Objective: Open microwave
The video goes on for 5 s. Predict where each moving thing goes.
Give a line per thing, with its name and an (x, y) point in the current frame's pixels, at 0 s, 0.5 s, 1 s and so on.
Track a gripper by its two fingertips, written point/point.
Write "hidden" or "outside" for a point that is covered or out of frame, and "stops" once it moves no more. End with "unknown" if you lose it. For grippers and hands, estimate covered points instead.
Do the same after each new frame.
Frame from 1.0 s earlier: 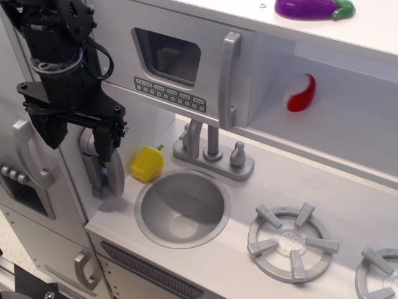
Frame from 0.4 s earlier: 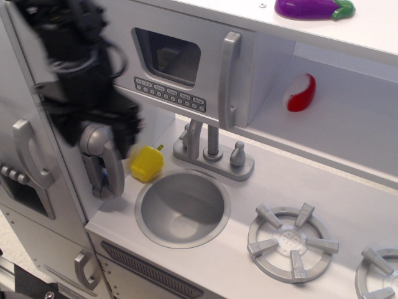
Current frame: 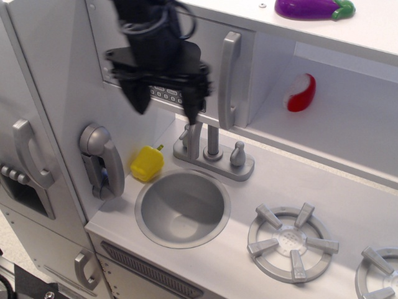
grey microwave door: (173, 59) (173, 59) (173, 59) (171, 61) (164, 67) (157, 73) (157, 73) (157, 73) (157, 73) (140, 80) (93, 95)
black gripper: (141, 114)/(193, 125) (189, 98)/(240, 107) (197, 82)/(248, 90) (205, 84)/(231, 89) (190, 98)/(208, 103) (142, 138)/(177, 152) (167, 165)/(223, 189) (212, 128)/(270, 143) (242, 86)/(298, 93) (184, 92)/(236, 101) (118, 116)/(166, 130)

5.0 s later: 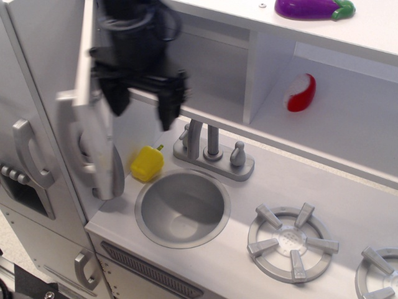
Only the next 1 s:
grey microwave door: (93, 95) (65, 100) (59, 102)
black gripper: (118, 116)/(166, 130) (73, 105)/(121, 120) (75, 70)/(125, 80)

